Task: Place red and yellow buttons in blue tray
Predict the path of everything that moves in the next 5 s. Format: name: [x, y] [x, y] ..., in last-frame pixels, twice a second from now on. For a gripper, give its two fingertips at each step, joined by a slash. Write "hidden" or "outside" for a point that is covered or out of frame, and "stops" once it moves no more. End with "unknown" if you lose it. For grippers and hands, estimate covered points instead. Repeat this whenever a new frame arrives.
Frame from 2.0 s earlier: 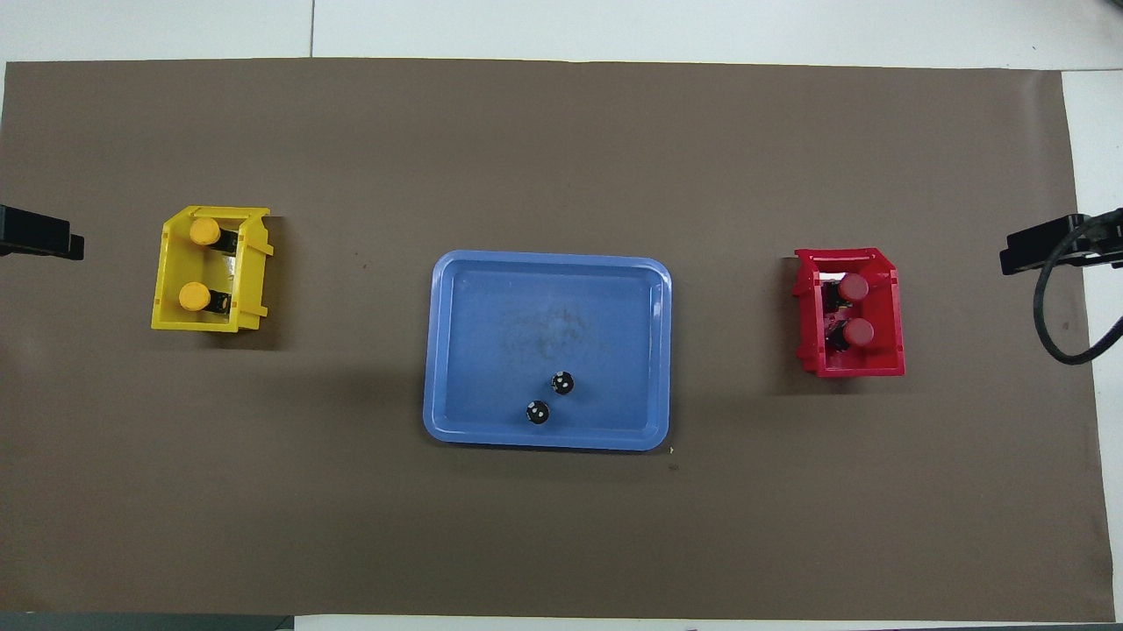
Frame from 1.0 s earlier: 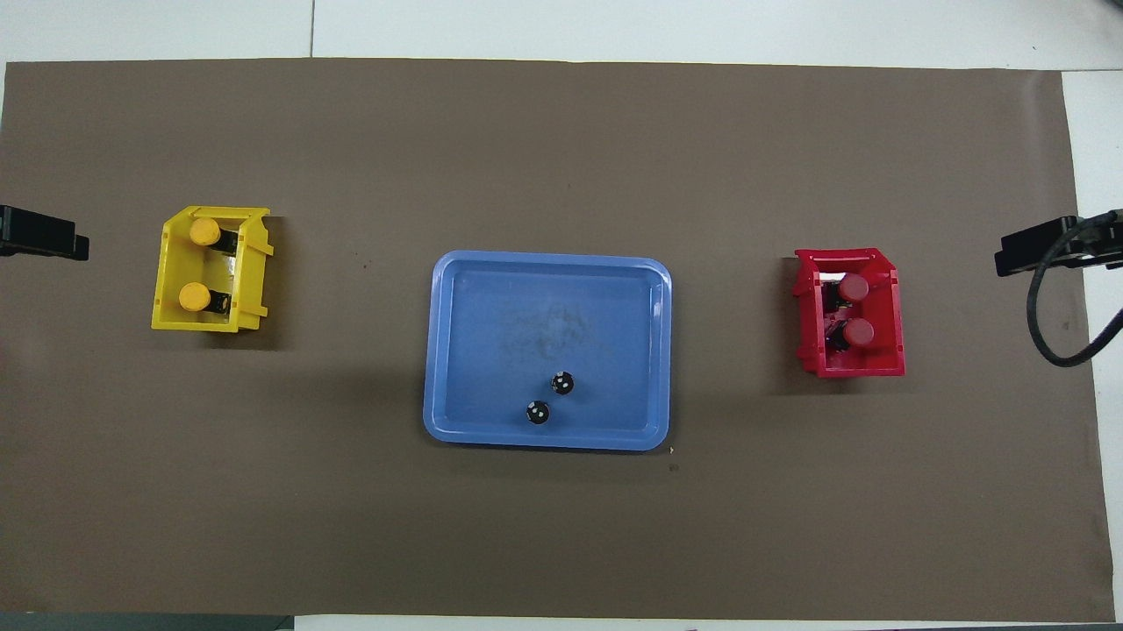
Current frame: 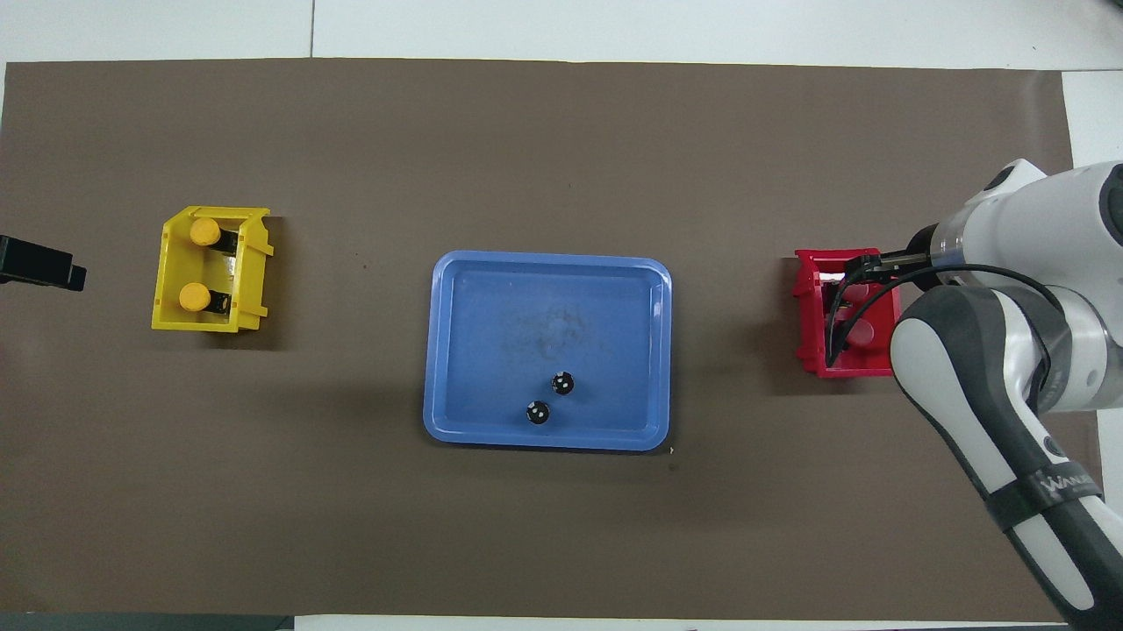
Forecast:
red button: [848, 287] [848, 287] hidden hidden hidden hidden hidden hidden [542, 296] stops
yellow button: [212, 235] [212, 235] [212, 235] [212, 235] [212, 235] [212, 235] [209, 230] [193, 207] [402, 247] hidden hidden
robot's left gripper: [70, 277]/outside [90, 272]/outside [121, 250]/[39, 245] [165, 234]/[93, 229] [197, 228]/[140, 223] [217, 225]/[165, 221] [220, 230]/[192, 228] [170, 181]/[135, 182] [417, 236]/[385, 242] [500, 294]/[472, 300] [498, 302]/[468, 308]
robot's right gripper: [904, 271]/[853, 275] [887, 277]/[841, 279] [876, 282]/[832, 284] [866, 286]/[836, 288] [886, 256]/[855, 259] [653, 264]/[620, 262] [552, 297]/[524, 295] [565, 296]/[523, 291] [671, 231]/[597, 220] [853, 261]/[781, 259] [881, 305]/[824, 308]

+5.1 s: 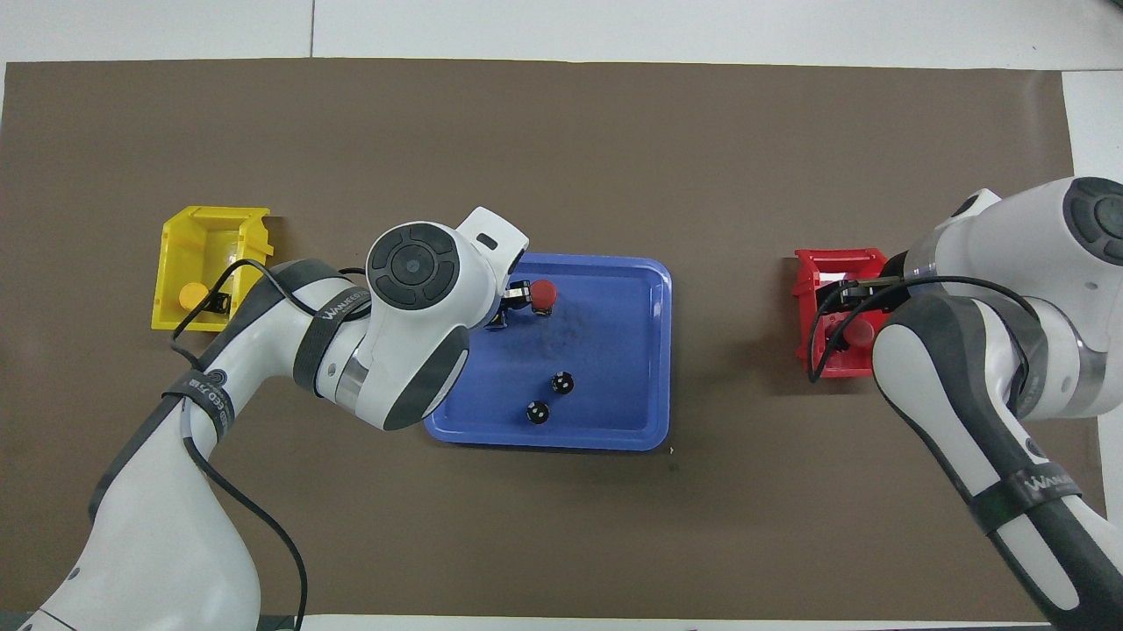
red button: [853, 333] [853, 333] [853, 333] hidden hidden hidden hidden hidden [628, 307] stops
yellow button: [203, 298] [203, 298] [203, 298] [203, 298] [203, 298] [203, 298] [203, 298] [203, 298] [182, 277] [374, 295] [445, 333]
robot's left gripper: [499, 302]/[468, 308] [471, 300]/[401, 310] [240, 247]/[165, 247] [198, 261]/[142, 259] [201, 286]/[155, 283] [199, 286]/[153, 282] [209, 287]/[164, 282] [210, 291]/[180, 288] [185, 267]/[153, 266] [415, 294]/[384, 297] [452, 317]/[423, 320]
robot's right gripper: [881, 308]/[824, 311] [881, 314]/[832, 318] [877, 318]/[832, 322] [867, 332]/[834, 336] [877, 302]/[847, 306] [670, 265]/[638, 262] [647, 286]/[618, 284] [645, 307]/[612, 305] [735, 247]/[664, 236] [950, 224]/[859, 209] [1105, 269]/[999, 262]

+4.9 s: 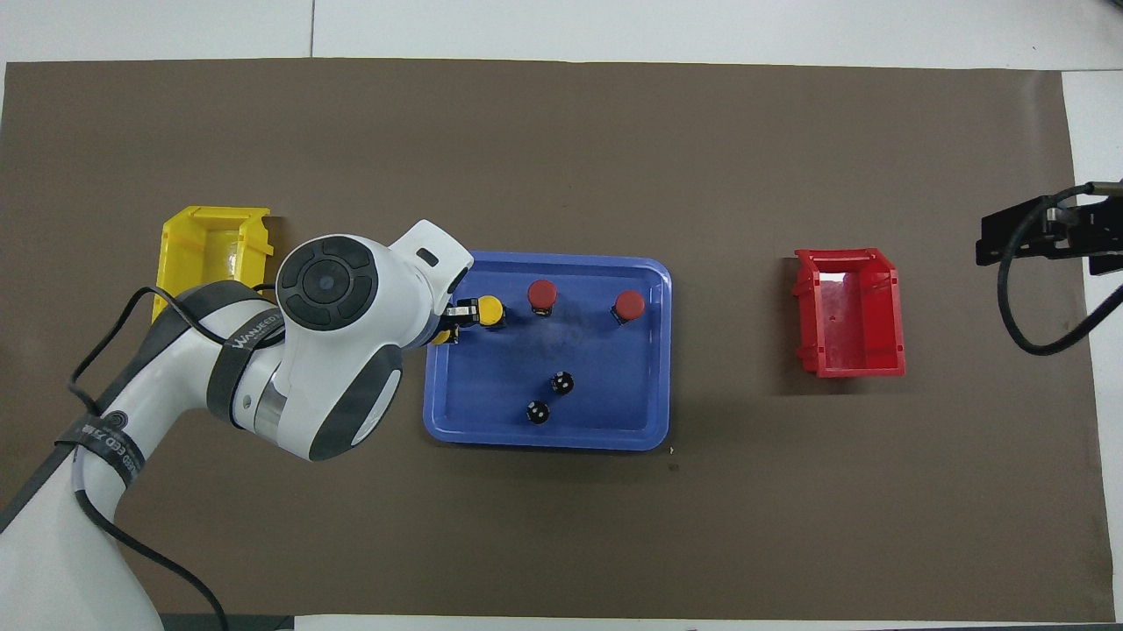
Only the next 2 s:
robot's left gripper: [450, 317]/[421, 321] [456, 319]/[428, 322] [469, 314]/[414, 321] [426, 298]/[354, 304] [228, 244]/[148, 240]
robot's right gripper: [1100, 264]/[993, 257] [1118, 285]/[1015, 278] [1120, 287]/[1016, 280] outside/[1025, 281] outside/[1027, 280]

